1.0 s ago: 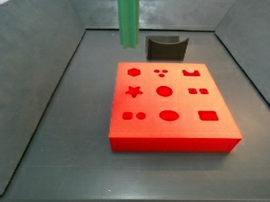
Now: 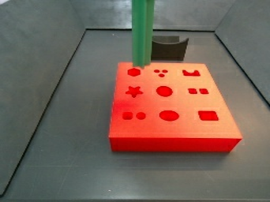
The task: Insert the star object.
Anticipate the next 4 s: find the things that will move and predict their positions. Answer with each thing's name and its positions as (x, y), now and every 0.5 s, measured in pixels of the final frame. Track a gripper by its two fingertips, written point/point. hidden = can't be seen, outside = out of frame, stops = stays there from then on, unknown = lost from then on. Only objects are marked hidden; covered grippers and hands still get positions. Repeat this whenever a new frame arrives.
green star-shaped peg: (143, 20) (137, 37) (135, 40) (142, 47) (137, 56) (137, 58) (138, 59) (135, 71) (137, 77)
gripper: outside (145, 19)/(122, 16) (143, 24)/(121, 20) (150, 32)/(130, 27) (145, 43)/(125, 38) (145, 45)/(126, 39) (145, 46)/(126, 39) (141, 63)/(125, 55) (142, 70)/(127, 62)

